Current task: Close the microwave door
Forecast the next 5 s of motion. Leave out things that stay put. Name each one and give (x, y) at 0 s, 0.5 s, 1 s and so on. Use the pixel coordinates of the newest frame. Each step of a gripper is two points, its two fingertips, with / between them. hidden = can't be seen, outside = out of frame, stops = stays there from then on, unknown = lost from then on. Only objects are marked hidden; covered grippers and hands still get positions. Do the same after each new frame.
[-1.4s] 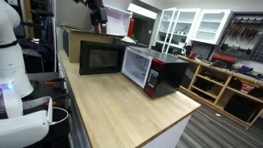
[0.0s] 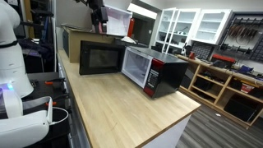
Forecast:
red microwave door: (102, 58) (102, 58) (102, 58) (102, 58) (102, 58) (102, 58) (102, 58) (102, 59) (105, 61) (111, 65) (120, 68)
gripper: (105, 32)/(98, 33) (117, 25)/(108, 26) (123, 27)/(113, 27) (118, 29)/(108, 28) (108, 33)/(98, 32) (104, 39)/(94, 37) (99, 45)/(90, 43) (99, 47)/(96, 47) (102, 49)/(102, 49) (110, 52)/(110, 52) (118, 52)/(118, 52)

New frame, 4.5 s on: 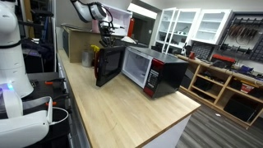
red microwave door: (111, 65) (120, 68) (127, 68) (133, 67) stops
gripper: (109, 52)/(109, 52) (118, 52)/(118, 52) (125, 52)/(125, 52) (138, 57)/(138, 57) (139, 57)/(139, 57) (128, 50)/(126, 51) (124, 30)/(115, 30) (121, 26)/(110, 27) (123, 28)/(112, 30) (126, 22)/(118, 25) (127, 13)/(122, 17)

